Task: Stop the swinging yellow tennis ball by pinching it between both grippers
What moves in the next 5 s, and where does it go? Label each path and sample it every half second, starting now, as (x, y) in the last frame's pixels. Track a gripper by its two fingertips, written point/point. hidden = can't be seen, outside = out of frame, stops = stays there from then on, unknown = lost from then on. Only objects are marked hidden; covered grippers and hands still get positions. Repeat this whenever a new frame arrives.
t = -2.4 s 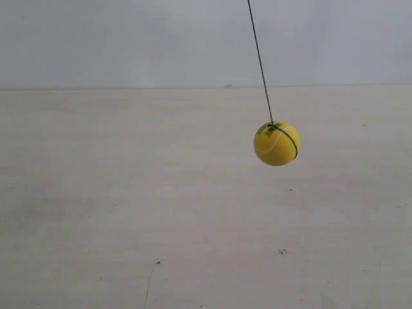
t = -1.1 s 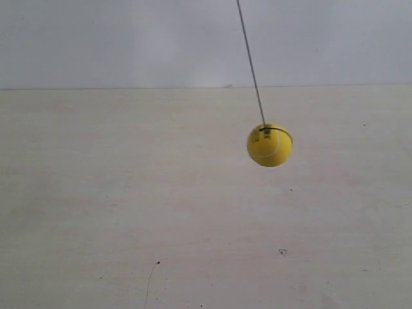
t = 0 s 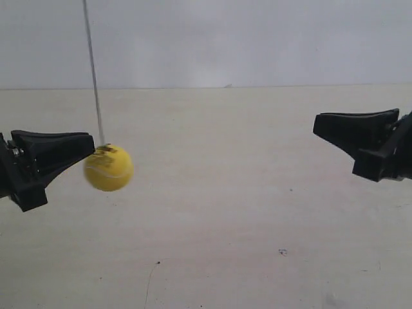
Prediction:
yellow tennis ball: (109, 167) (267, 146) (158, 180) (186, 172) (136, 168) (176, 165) (179, 186) (189, 176) (177, 180) (179, 195) (175, 177)
robot's left gripper: (90, 140)/(92, 141) (118, 162)/(119, 163) (123, 166)/(124, 167) (128, 176)/(129, 178) (146, 190)/(147, 192) (146, 189)/(147, 191) (147, 190)/(148, 192) stops
robot's right gripper: (317, 121)/(317, 121) (297, 147)/(297, 147) (283, 163)/(283, 163) (239, 186)/(239, 186) (226, 195)/(226, 195) (227, 190)/(227, 190) (228, 188)/(228, 188) (226, 188)/(226, 188) (211, 190)/(211, 190) (211, 189)/(211, 189) (191, 206)/(191, 206)

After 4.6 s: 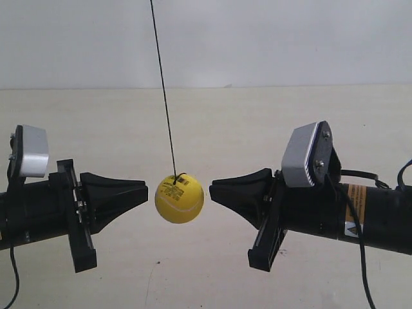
yellow tennis ball: (180, 198) (174, 172) (177, 182) (178, 188) (175, 187) (177, 185) (180, 184) (184, 184) stops
robot's left gripper: (147, 190)/(148, 192) (147, 192)/(149, 194) (146, 188)/(147, 190) (147, 193)/(148, 195) (148, 191)/(149, 193) (149, 191)/(150, 194) (156, 193)/(157, 195) (164, 194)/(165, 197) stops
robot's right gripper: (211, 189)/(211, 189) (193, 203)/(193, 203) (195, 202)/(195, 202) (195, 202)/(195, 202) (195, 202)/(195, 202) (195, 202)/(195, 202) (197, 201)/(197, 201) (202, 199)/(202, 199) stops

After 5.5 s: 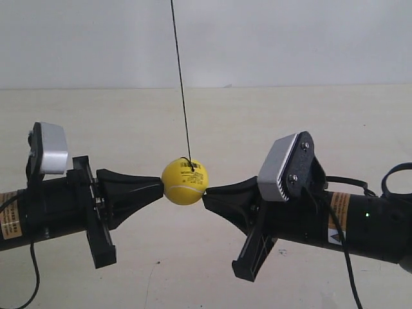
yellow tennis ball: (185, 182) (185, 187) (183, 189) (181, 198) (178, 213) (179, 199) (175, 223) (182, 213) (180, 221) (176, 232) (178, 231)
robot's left gripper: (163, 187)/(164, 189) (154, 177)/(155, 179) (126, 176)/(128, 177) (65, 156)/(67, 156) (8, 138)/(11, 138) outside outside outside outside stops
robot's right gripper: (204, 199)/(204, 199) (221, 193)/(221, 193) (279, 167)/(279, 167) (284, 163)/(284, 163) (284, 161)/(284, 161) (284, 160)/(284, 160) (284, 160)/(284, 160) (283, 157)/(283, 157) stops

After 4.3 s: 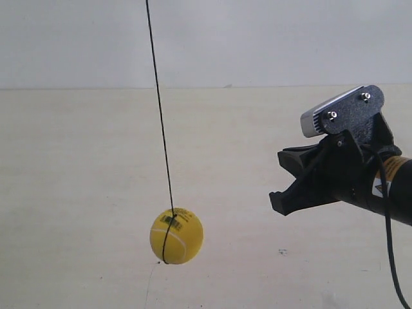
yellow tennis ball: (176, 236) (176, 229) (180, 234) (183, 232) (184, 231) (181, 239) (184, 245) (188, 240) (174, 238) (174, 241) (193, 248)
robot's right gripper: (283, 157)/(283, 157) (283, 157)/(283, 157) (282, 156)/(282, 156) (282, 156)/(282, 156) (282, 156)/(282, 156) (282, 156)/(282, 156) (282, 156)/(282, 156) (297, 138)/(297, 138) (369, 100)/(369, 100) outside outside

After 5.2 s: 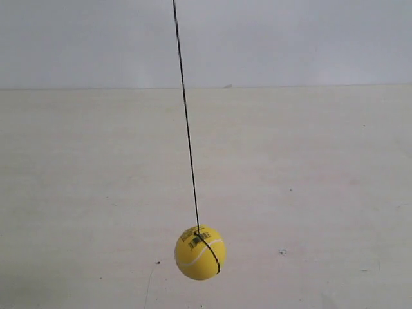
yellow tennis ball: (200, 252) (176, 256) (193, 256) (182, 263) (172, 254) (196, 260) (183, 260) (176, 254) (187, 259) (160, 250) (178, 252)
robot's right gripper: outside outside outside outside outside outside outside outside outside outside (409, 118)/(409, 118)

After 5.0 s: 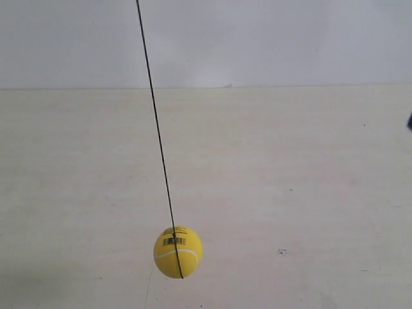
yellow tennis ball: (178, 252) (168, 255) (169, 249) (167, 262) (164, 280) (179, 303) (182, 299) (190, 296) hidden hidden (162, 307)
robot's left gripper: outside (94, 242)/(95, 245) (103, 242)/(104, 244) (115, 245)/(116, 247) (120, 248)/(121, 250) (127, 279)/(128, 281) (144, 303)/(145, 306) (145, 295)/(146, 298) (145, 295)/(146, 298) (145, 293)/(145, 296) (136, 261)/(137, 263)
robot's right gripper: (409, 118)/(409, 118) (287, 228)/(287, 228) (214, 239)/(214, 239) (197, 240)/(197, 240) (190, 238)/(190, 238) (191, 264)/(191, 264) (198, 269)/(198, 269) (188, 282)/(188, 282) (195, 295)/(195, 295) outside outside

